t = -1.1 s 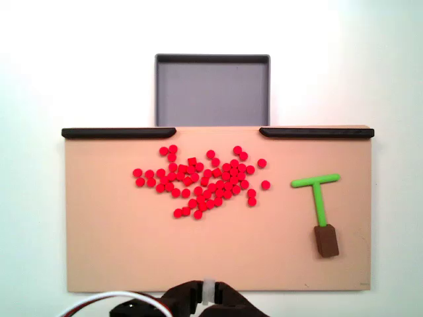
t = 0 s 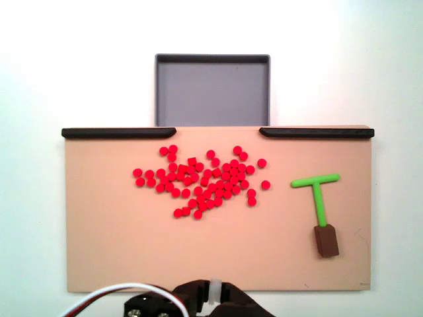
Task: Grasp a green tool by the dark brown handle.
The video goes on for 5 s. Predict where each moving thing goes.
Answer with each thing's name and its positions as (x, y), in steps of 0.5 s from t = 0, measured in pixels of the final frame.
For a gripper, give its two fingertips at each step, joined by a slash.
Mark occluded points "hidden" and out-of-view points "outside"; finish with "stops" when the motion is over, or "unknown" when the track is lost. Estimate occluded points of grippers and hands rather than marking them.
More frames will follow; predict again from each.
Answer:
black robot gripper: (212, 281)/(219, 282) (246, 273)/(252, 274) (279, 266)/(286, 266) (314, 258)/(321, 258) (339, 251)/(348, 250) (325, 250)/(355, 244) (296, 252)/(351, 242) (296, 245)/(346, 238) (308, 243)/(343, 237) (315, 241)/(342, 236) (309, 242)/(336, 237)

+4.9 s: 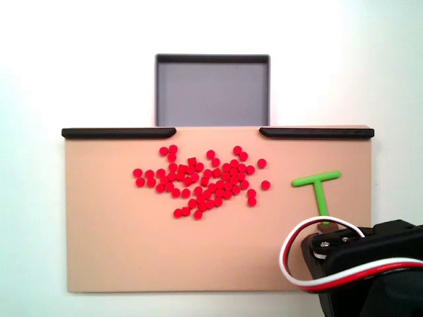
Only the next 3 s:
green T-shaped tool with brown handle: (322, 213) (289, 224) (257, 235) (227, 245) (208, 250) stops
black robot gripper: (317, 240)/(343, 234) (279, 250)/(306, 248) (242, 261)/(269, 261) (211, 269)/(238, 271) (194, 273)/(220, 275) stops

